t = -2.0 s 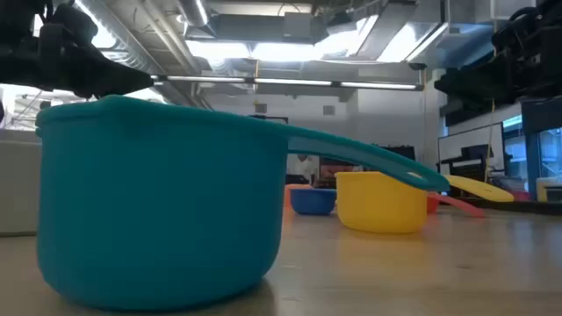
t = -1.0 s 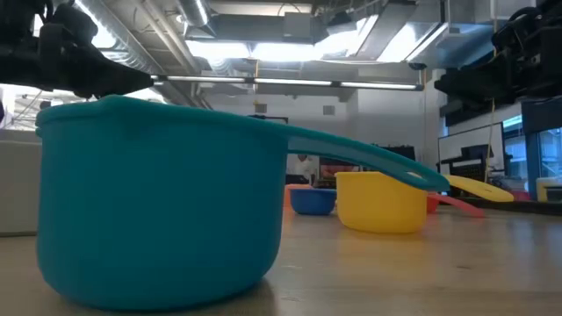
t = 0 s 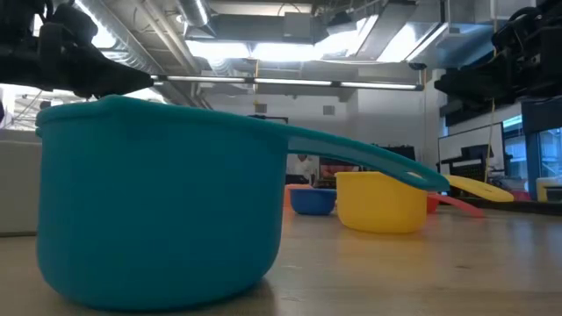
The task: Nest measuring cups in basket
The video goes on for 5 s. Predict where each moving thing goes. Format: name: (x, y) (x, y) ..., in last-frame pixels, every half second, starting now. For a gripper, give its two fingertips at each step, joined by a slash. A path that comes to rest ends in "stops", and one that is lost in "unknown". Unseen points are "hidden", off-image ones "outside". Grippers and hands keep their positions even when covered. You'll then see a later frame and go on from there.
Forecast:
robot's right gripper: (440, 82)/(434, 87) (440, 82)/(434, 87) (440, 82)/(434, 87) (439, 82)/(433, 87) (431, 84)/(429, 91) (432, 81)/(428, 94) (435, 61)/(427, 83) outside/(424, 21) outside outside outside/(339, 16)

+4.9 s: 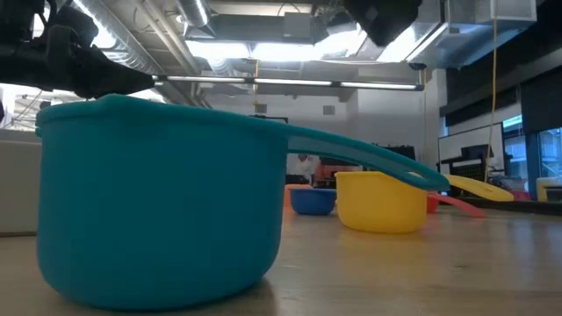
teal measuring cup: (179, 197) (179, 197) (179, 197) (179, 197) (179, 197) (179, 197) (182, 195) (188, 192) (200, 186) (234, 171) (192, 98)
yellow measuring cup: (393, 199) (393, 199) (400, 200) (412, 202) (417, 201) (422, 200) (424, 199) (423, 198) (422, 197) (422, 197) (399, 200)
robot's right gripper: outside (345, 48)/(323, 135) (357, 82)/(328, 185) (405, 63)/(351, 185) (399, 106)/(347, 207) (387, 130)/(353, 195) (379, 135)/(350, 194) (375, 143)/(352, 189) (367, 155)/(353, 181) (361, 167)/(359, 170) (344, 90)/(341, 97)

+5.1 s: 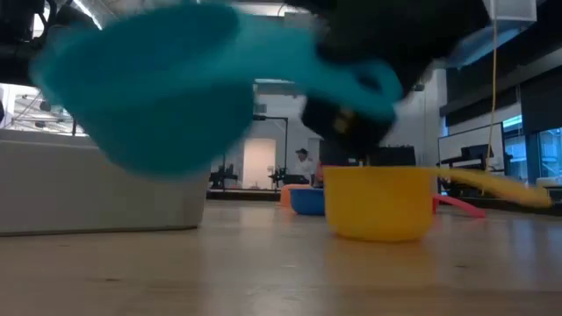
teal measuring cup: (180, 81) hidden hidden (125, 0) (108, 69) (107, 77) (105, 82) (105, 85) (105, 92) (104, 95) (102, 88)
robot's left gripper: (153, 82)/(151, 79) (153, 82)/(151, 79) (153, 82)/(151, 79) (153, 82)/(151, 79) (153, 82)/(151, 79) (153, 79)/(150, 76) outside outside (117, 10)/outside (102, 53)/(94, 43) (111, 59)/(104, 51)
robot's right gripper: (321, 43)/(318, 51) outside outside outside/(196, 2) (182, 77)/(180, 80) (181, 83)/(180, 87) (181, 83)/(179, 88) (180, 84)/(177, 89) (174, 90)/(172, 95) stops

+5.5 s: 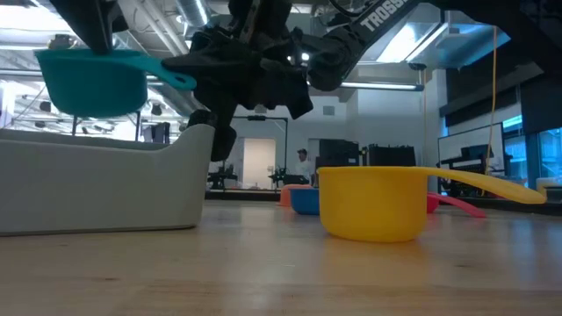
teal measuring cup: (100, 80) (88, 54) (87, 51) (74, 45) (58, 38) (47, 40) (52, 71) (70, 136) (81, 121) (78, 112) (75, 113)
robot's left gripper: (110, 60)/(104, 53) (107, 76)/(100, 70) (104, 83)/(103, 82) (94, 80)/(94, 79) (81, 78)/(81, 78) (76, 76)/(75, 75) (73, 106)/(73, 106) (79, 161)/(79, 161) (83, 146)/(83, 146) (58, 140)/(58, 140) (46, 139)/(48, 139)
robot's right gripper: (167, 64)/(165, 69) (158, 28)/(157, 34) (153, 28)/(152, 34) (165, 14)/(159, 32) (177, 26)/(171, 42) (208, 47)/(202, 60) outside/(250, 7) (319, 24)/(311, 37) (329, 27)/(320, 41) (324, 33)/(315, 46) (324, 33)/(315, 46)

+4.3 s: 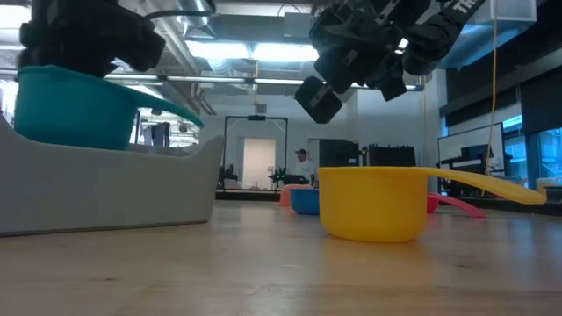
robot's left gripper: (70, 139)/(70, 139) (48, 139)/(50, 139) (49, 157)/(55, 157) (38, 169)/(52, 169) (33, 165)/(52, 164) (99, 104)/(112, 93) (244, 52)/(250, 34) (323, 9)/outside (374, 46)/(378, 33) (392, 126)/(394, 115) (383, 171)/(384, 165)
robot's right gripper: (324, 33)/(315, 46) (324, 33)/(315, 46) (324, 33)/(315, 46) (324, 33)/(315, 46) (325, 32)/(316, 45) outside/(333, 1) outside/(399, 2) outside/(473, 14) outside/(480, 8) outside/(478, 12) outside/(478, 12)

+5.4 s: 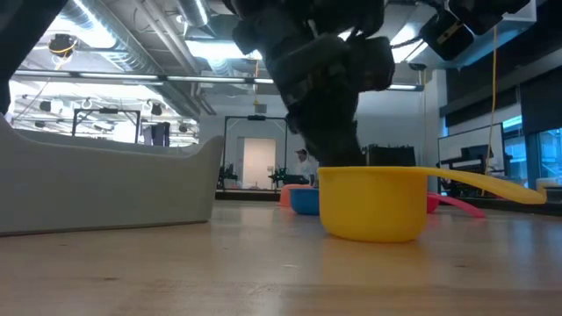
yellow measuring cup: (389, 200) (371, 199) (371, 160) (348, 120) (238, 72) (127, 25) (77, 84) (58, 134) hidden hidden hidden
robot's left gripper: (366, 191)/(366, 186) (361, 199)/(363, 196) (354, 200)/(355, 200) (338, 119)/(339, 118) (231, 24)/(232, 23) (101, 19)/(103, 18) (45, 91)/(48, 91) (32, 135)/(37, 135) (19, 140)/(30, 141) (7, 140)/(44, 141) (41, 114)/(74, 110)
robot's right gripper: outside/(478, 12) (497, 14)/(481, 27) (491, 47)/(477, 59) (448, 62)/(437, 69) (401, 66)/(394, 69) (364, 67)/(359, 69) (358, 87)/(354, 89) stops

